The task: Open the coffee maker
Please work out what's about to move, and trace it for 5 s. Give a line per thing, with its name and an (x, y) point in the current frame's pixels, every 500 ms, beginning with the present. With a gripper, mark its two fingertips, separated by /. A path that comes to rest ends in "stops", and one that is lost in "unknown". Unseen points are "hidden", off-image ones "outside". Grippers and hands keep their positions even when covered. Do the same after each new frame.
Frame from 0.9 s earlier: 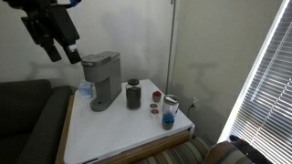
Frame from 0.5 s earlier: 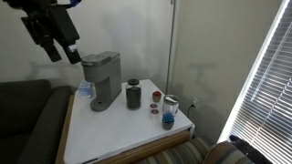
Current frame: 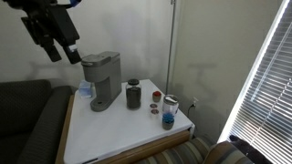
gripper: (75, 61)/(56, 60) (75, 60)/(57, 59) (87, 39)/(67, 41) (101, 21)/(81, 28) (113, 20)/(93, 27) (101, 34)/(80, 36) (97, 40)/(84, 40) (93, 43)/(88, 43) (91, 43)/(90, 43) (87, 47)/(87, 47) (92, 54)/(92, 54)

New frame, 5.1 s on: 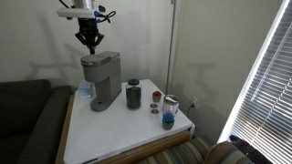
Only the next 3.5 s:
gray coffee maker: (103, 78) (103, 78) (102, 78) (100, 80) (95, 81) (89, 83) stops
gripper: (93, 54)/(93, 54) (92, 58)/(92, 58) (90, 59)/(90, 59) (89, 59)/(89, 59) (80, 61)/(80, 61) (76, 61)/(76, 61) (78, 44)/(78, 44) (80, 33)/(77, 33)

